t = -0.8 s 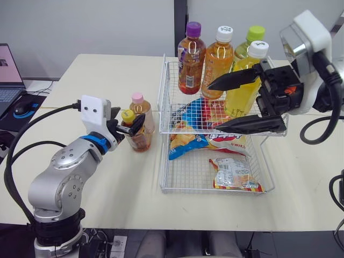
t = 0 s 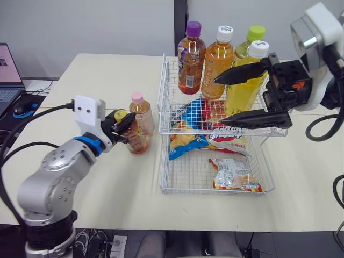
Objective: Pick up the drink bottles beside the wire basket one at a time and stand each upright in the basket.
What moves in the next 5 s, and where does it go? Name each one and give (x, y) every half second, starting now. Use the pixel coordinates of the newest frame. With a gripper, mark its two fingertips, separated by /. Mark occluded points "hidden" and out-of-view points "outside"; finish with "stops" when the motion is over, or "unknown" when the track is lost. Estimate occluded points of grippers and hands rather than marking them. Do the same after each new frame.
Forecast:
iced tea bottle with yellow cap: (131, 133) (75, 69) (125, 23) (192, 53) (210, 76) (216, 75) (214, 75) (212, 75) (213, 76) (220, 77) (220, 77)
left gripper: (119, 109)/(135, 112) (62, 27)/(77, 35) outside (211, 4)/(218, 15) (224, 38)/(232, 53) (230, 38)/(240, 55) (226, 11)/(239, 28) (148, 0)/(164, 0) (68, 53)/(95, 69) (101, 92)/(123, 103) (118, 92)/(136, 99)
right gripper: (213, 81)/(219, 121) (233, 70)/(237, 111) (249, 64)/(247, 105) (255, 63)/(251, 103) (264, 64)/(258, 104) (269, 63)/(263, 102) (273, 61)/(265, 99) (279, 55)/(269, 94) (212, 97)/(218, 140) (203, 95)/(207, 135) (204, 93)/(207, 133)

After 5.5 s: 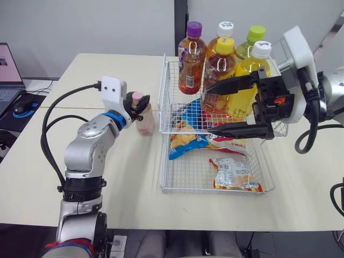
peach tea bottle with pink cap: (142, 114) (125, 96) (107, 78) (100, 61) (137, 50) (171, 45) (183, 68) (183, 73) (182, 74) (183, 74) (186, 75)
left gripper: (135, 92)/(149, 95) (117, 67)/(131, 72) (99, 42)/(113, 49) (94, 20)/(107, 28) (138, 9)/(151, 12) (180, 0)/(190, 5) (195, 27)/(204, 40) (198, 31)/(211, 50) (167, 0)/(182, 17) (87, 53)/(110, 72) (63, 102)/(91, 112)
right gripper: (205, 91)/(207, 130) (215, 85)/(215, 124) (225, 78)/(223, 117) (235, 73)/(231, 113) (244, 75)/(240, 115) (252, 77)/(248, 116) (256, 75)/(249, 114) (273, 61)/(261, 100) (283, 55)/(269, 93) (295, 52)/(278, 87) (343, 73)/(319, 101)

